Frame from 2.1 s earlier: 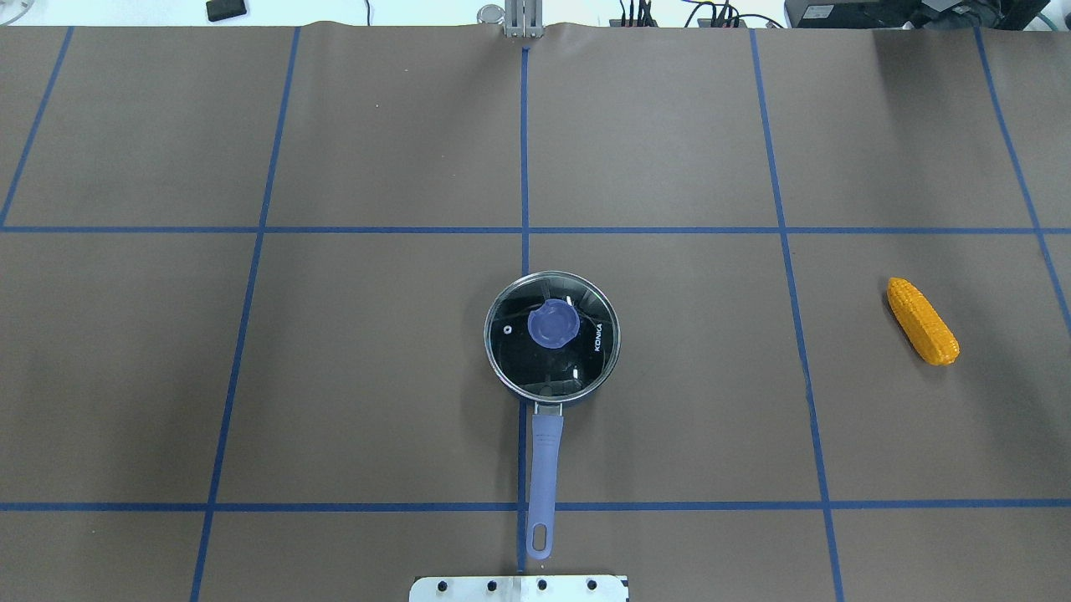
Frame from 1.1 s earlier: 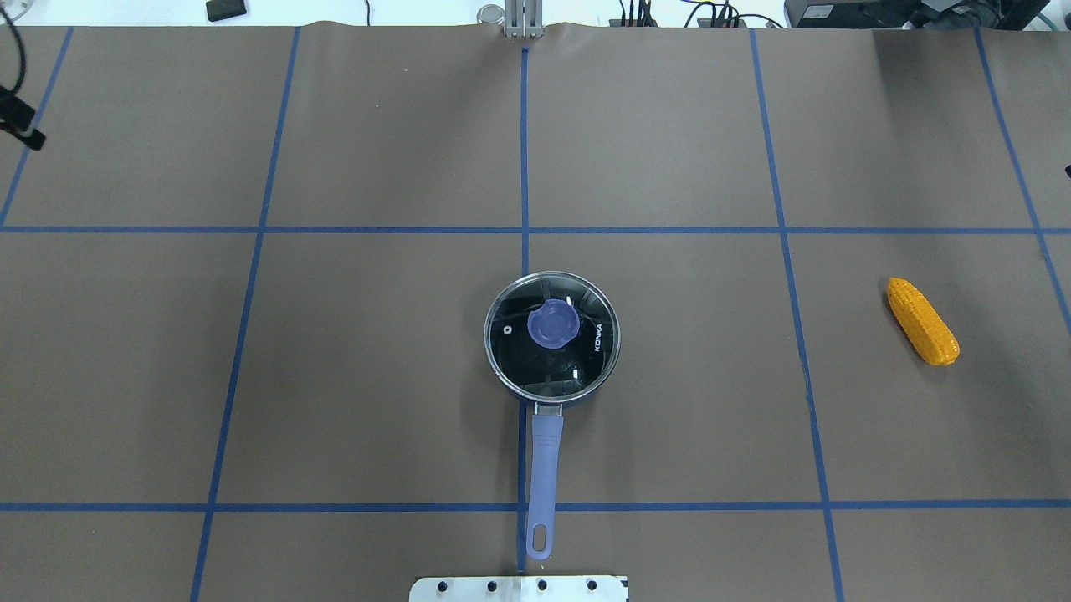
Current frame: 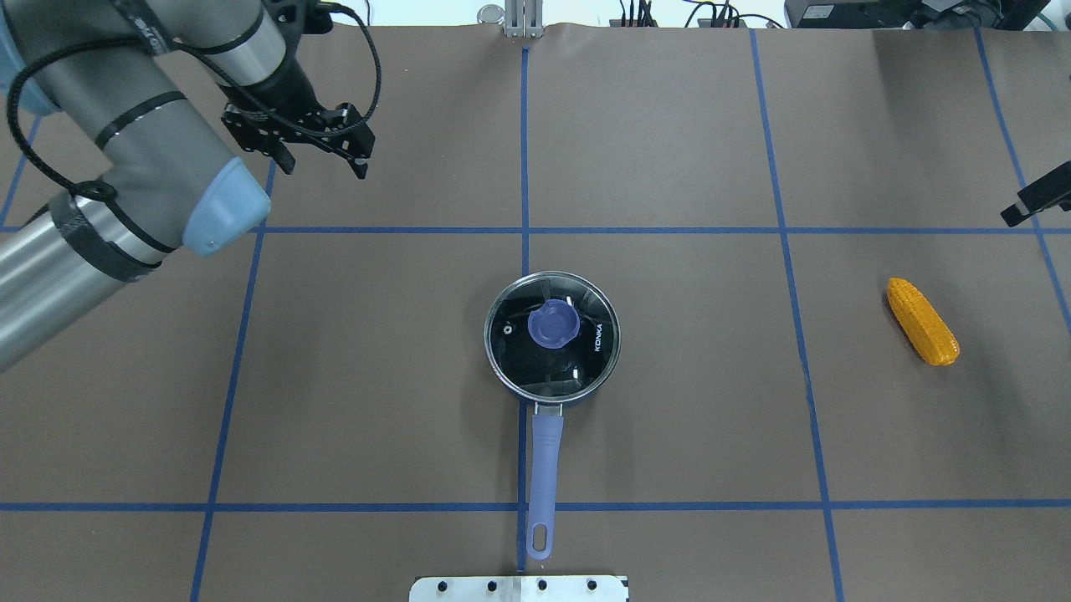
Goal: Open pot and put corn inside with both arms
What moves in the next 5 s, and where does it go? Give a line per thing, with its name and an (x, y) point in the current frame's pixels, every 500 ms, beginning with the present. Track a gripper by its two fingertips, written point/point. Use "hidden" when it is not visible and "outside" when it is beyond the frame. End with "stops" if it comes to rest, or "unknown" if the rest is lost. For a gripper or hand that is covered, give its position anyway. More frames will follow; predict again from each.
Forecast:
yellow corn cob: (922, 321) (922, 321) (922, 321) (922, 321) (922, 321) (919, 321) (913, 295) (900, 263) stops
robot's left gripper: (294, 167)/(360, 172) (382, 185)/(448, 195) (446, 216)/(513, 236) (470, 245)/(538, 268) (474, 256)/(541, 280) (472, 258)/(539, 282) (479, 259)/(546, 283) (510, 295)/(575, 326) (519, 308)/(583, 339) (522, 313)/(583, 344) (526, 316)/(581, 344)
robot's right gripper: (1009, 219)/(1059, 204) (951, 264)/(1009, 247) (931, 302)/(985, 285) (911, 336)/(963, 315) (916, 355)/(964, 335) (916, 358)/(941, 347) (914, 338)/(936, 327) (893, 302)/(916, 292) stops

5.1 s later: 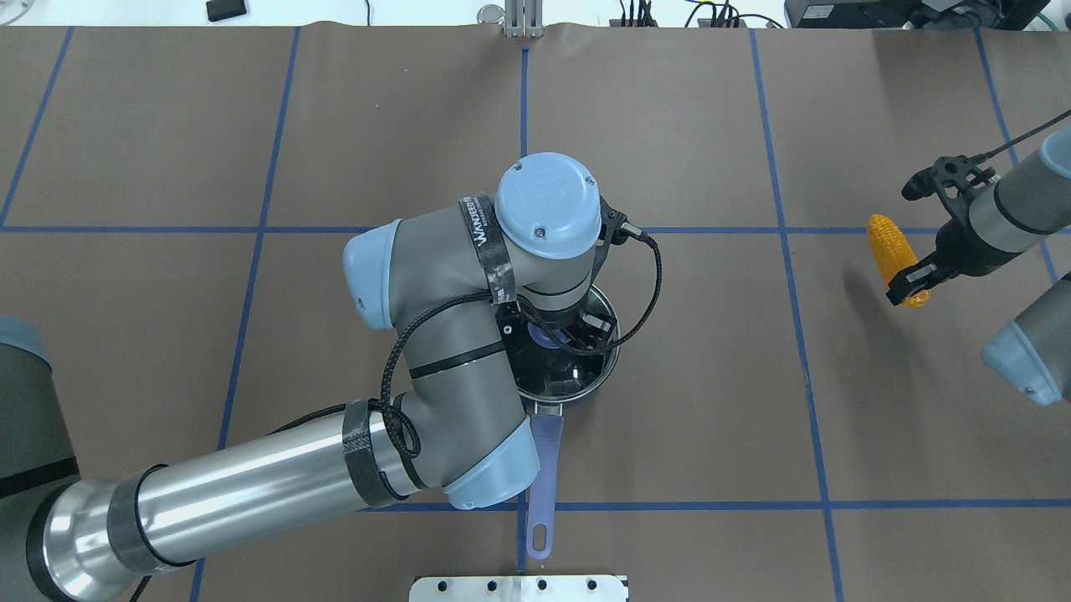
glass lid with blue knob: (552, 336) (555, 338) (501, 297) (441, 251) (380, 206) (298, 172) (233, 164) (194, 189) (164, 225) (146, 262) (171, 290)
yellow corn cob: (897, 259) (894, 258) (815, 251) (728, 244) (641, 237) (567, 275) (541, 323) (558, 341) (567, 344) stops
robot's left gripper: (527, 316)/(582, 343) (536, 321)/(579, 342) (534, 310)/(577, 331) (480, 254)/(522, 275) (367, 188)/(404, 211) (270, 144)/(304, 170) (210, 139)/(242, 165) (164, 179)/(194, 203) (123, 222)/(153, 245) (129, 250)/(158, 273) (153, 271)/(181, 294)
robot's right gripper: (892, 299)/(914, 288) (889, 297)/(911, 287) (870, 286)/(893, 276) (761, 262)/(786, 254) (633, 276)/(661, 271) (544, 322)/(574, 315) (529, 353)/(559, 344) (520, 352)/(585, 333) (552, 308)/(617, 292) (617, 261)/(678, 244) (639, 263)/(697, 244)

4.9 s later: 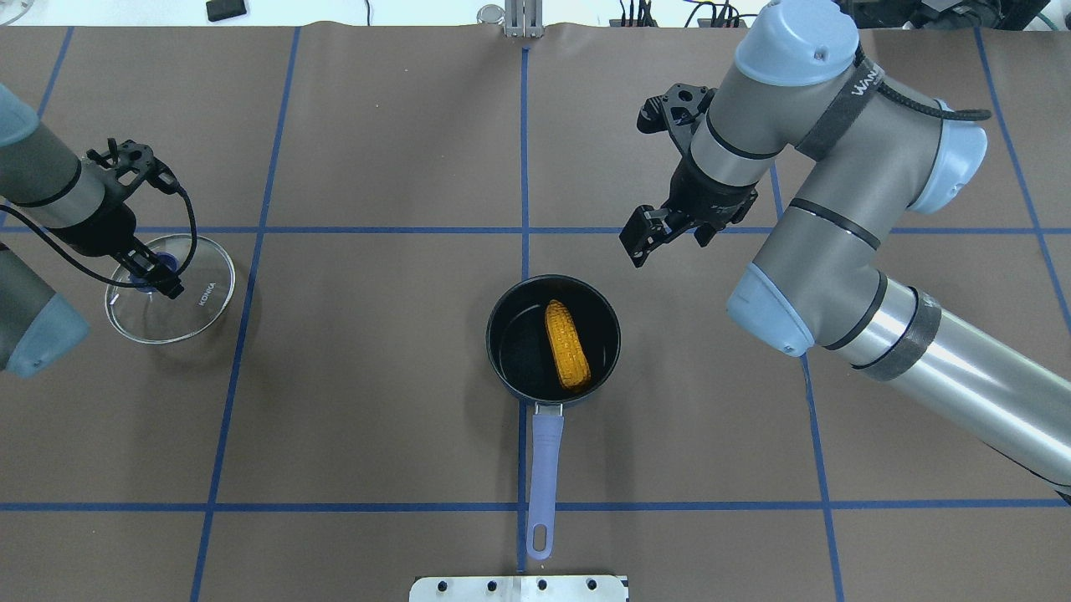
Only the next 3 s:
robot's left gripper: (151, 270)/(179, 293) (146, 265)/(186, 297) (112, 229)/(155, 260) outside outside outside outside
robot's right gripper: (638, 262)/(696, 243) (644, 265)/(702, 246) (674, 238)/(732, 218) (809, 153)/(873, 140) (973, 68)/(1050, 53) outside outside

